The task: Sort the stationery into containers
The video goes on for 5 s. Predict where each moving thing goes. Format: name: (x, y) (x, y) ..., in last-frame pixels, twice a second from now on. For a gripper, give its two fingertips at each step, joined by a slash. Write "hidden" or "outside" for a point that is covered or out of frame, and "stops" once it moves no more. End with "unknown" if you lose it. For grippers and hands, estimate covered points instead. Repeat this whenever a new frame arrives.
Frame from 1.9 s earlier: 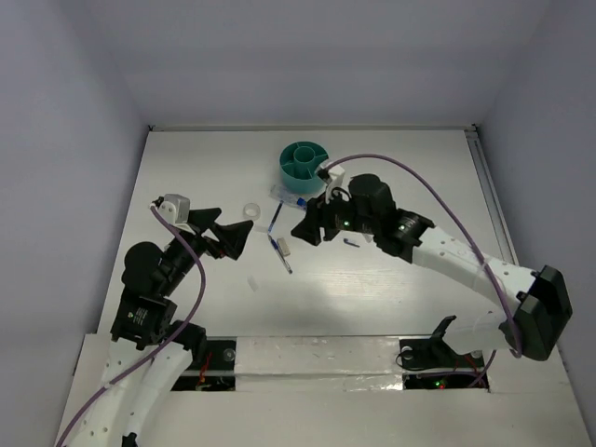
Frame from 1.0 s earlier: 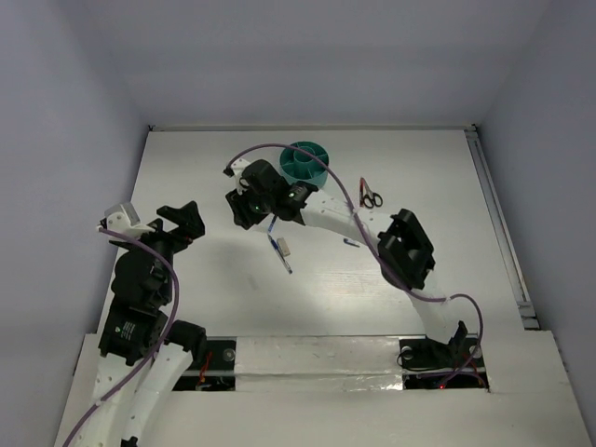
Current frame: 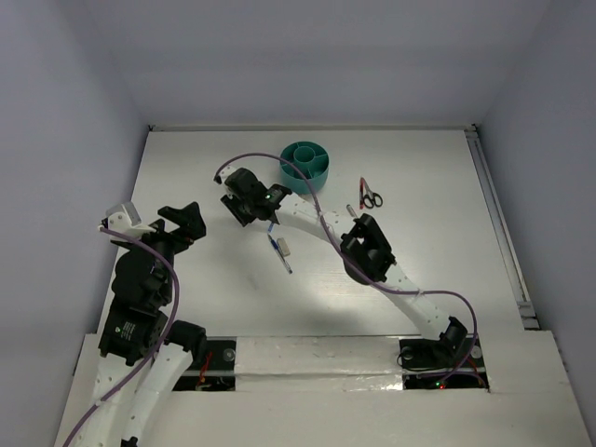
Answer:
clear tape roll: hidden hidden hidden hidden (318, 151) (316, 156) (319, 161) (318, 165) (318, 170) stops
robot's left gripper: (162, 218)/(195, 202) (164, 217)/(197, 202) (165, 217)/(198, 202) (165, 216)/(199, 202) (167, 215)/(200, 201) (167, 214)/(201, 202) (168, 214)/(202, 202) (168, 214)/(202, 202) (168, 214)/(202, 202) (168, 212)/(202, 200) (175, 211)/(209, 202)
robot's right gripper: (240, 217)/(246, 211) (243, 214)/(244, 213) (241, 210)/(241, 210) (263, 147)/(263, 147) (317, 144)/(317, 144) (315, 152)/(315, 152) (318, 156)/(318, 156) (318, 158)/(319, 159) (319, 160)/(323, 164) (343, 161)/(343, 161) (388, 198)/(396, 200)

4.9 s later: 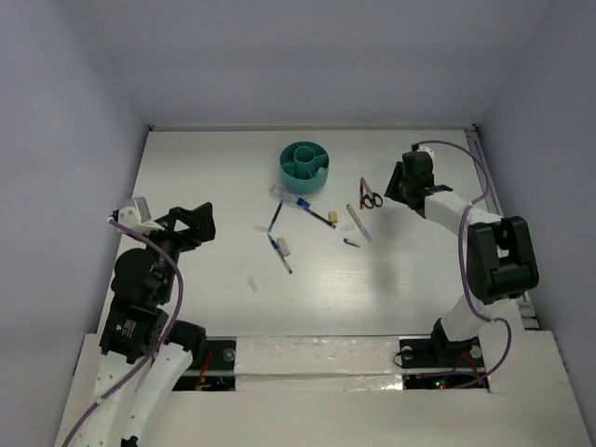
black-handled scissors: (371, 195) (371, 195) (371, 195) (373, 196) (382, 185) (365, 193) (325, 226) (315, 238) (311, 240) (310, 239) (307, 233)
robot's left gripper: (175, 212)/(209, 202) (176, 211)/(210, 203) (176, 211)/(210, 203) (176, 211)/(210, 203) (188, 208)/(221, 204) (226, 200)/(250, 202) (276, 220)/(288, 219) (294, 230)/(302, 230) (300, 229)/(305, 228) (303, 228)/(304, 228) (297, 223)/(298, 223)
robot's right gripper: (386, 190)/(394, 192) (383, 201)/(390, 202) (383, 201)/(386, 201) (385, 201)/(389, 202) (394, 204)/(394, 204) (377, 189)/(377, 189) (337, 224)/(337, 224) (328, 231)/(328, 231) (322, 237)/(322, 237) (322, 235)/(322, 235) (319, 228)/(327, 222)

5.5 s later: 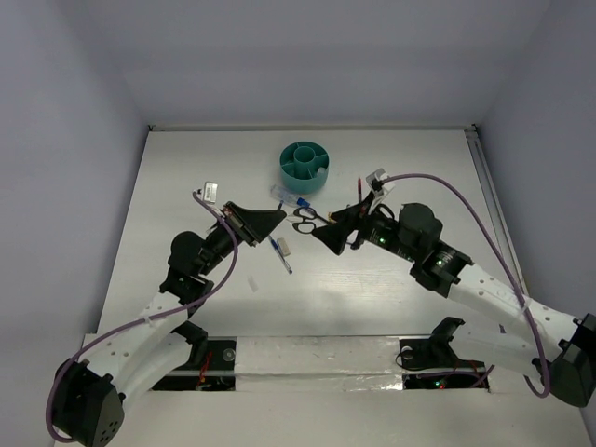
black-handled scissors: (300, 220) (299, 216) (298, 203) (330, 158) (337, 142) (329, 147) (327, 150) hidden hidden hidden hidden
robot's left gripper: (283, 210)/(284, 211) (282, 208)/(282, 208) (279, 210)/(283, 214) (241, 199)/(267, 207) (233, 215)/(264, 221) stops
robot's right gripper: (311, 230)/(328, 216) (297, 227)/(302, 218) (299, 214)/(299, 214) (337, 148)/(337, 148) (333, 140)/(333, 140) (328, 151)/(328, 151) (323, 151)/(323, 151) (319, 151)/(329, 149) (344, 183)/(344, 183) (327, 211)/(339, 209) (329, 209)/(338, 207)

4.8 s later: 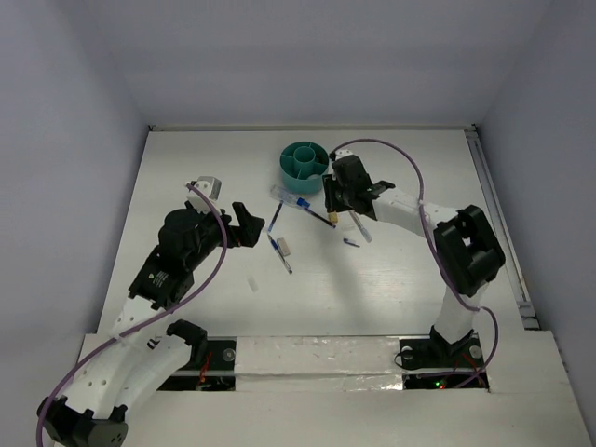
robot's right gripper: (327, 204)/(336, 202) (321, 195)/(340, 192) (319, 168)/(337, 168) (333, 156)/(350, 156) (331, 161)/(341, 160) (329, 201)/(340, 200) (331, 215)/(340, 214) (331, 204)/(336, 203) (292, 156)/(297, 154) (290, 164)/(295, 161) (293, 165)/(299, 160)

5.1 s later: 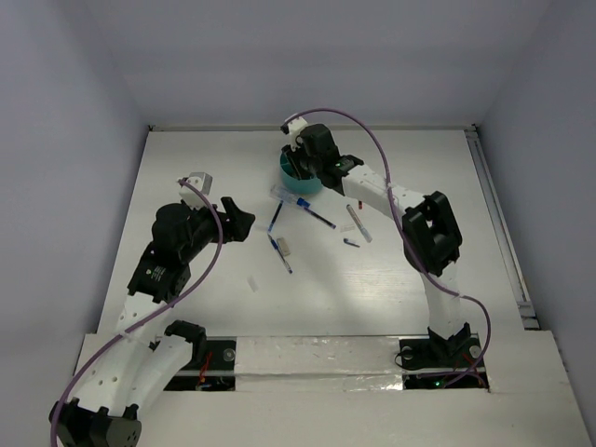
robot's left gripper: (228, 214)/(252, 215) (229, 214)/(251, 215) (262, 231)/(279, 230) (274, 246)/(287, 244) (278, 244)/(289, 242) (280, 242)/(288, 241) (282, 241)/(290, 240) (289, 238)/(292, 238) (296, 175)/(300, 174) (289, 165)/(292, 164) (292, 162)/(296, 161)
robot's right gripper: (293, 165)/(300, 160) (302, 176)/(310, 171) (331, 218)/(340, 215) (339, 226)/(347, 223) (341, 226)/(344, 225) (340, 226)/(344, 225) (341, 226)/(344, 225) (343, 226)/(346, 225) stops

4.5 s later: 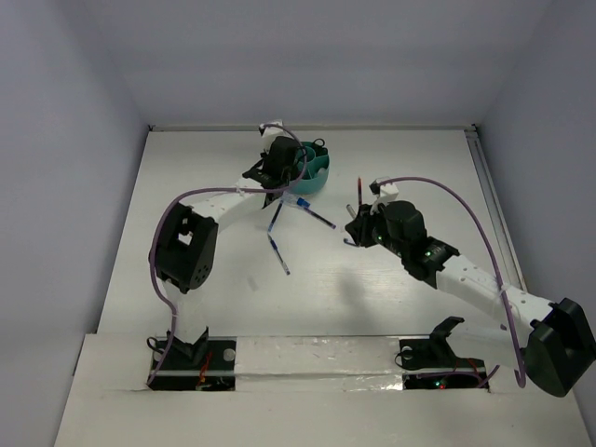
robot's left gripper: (289, 165)/(292, 164) (292, 162)/(296, 161) (292, 161)/(299, 159) (289, 166)/(298, 163) (280, 171)/(297, 168) (255, 202)/(277, 202) (248, 223)/(272, 223) stops
robot's right gripper: (346, 225)/(349, 224) (345, 225)/(349, 224) (345, 225)/(349, 224) (344, 225)/(349, 224) (337, 230)/(351, 227) (319, 222)/(325, 220) (303, 213)/(318, 208) (300, 202)/(315, 198) (297, 203)/(310, 200) (295, 201)/(305, 200) (297, 203)/(301, 202)

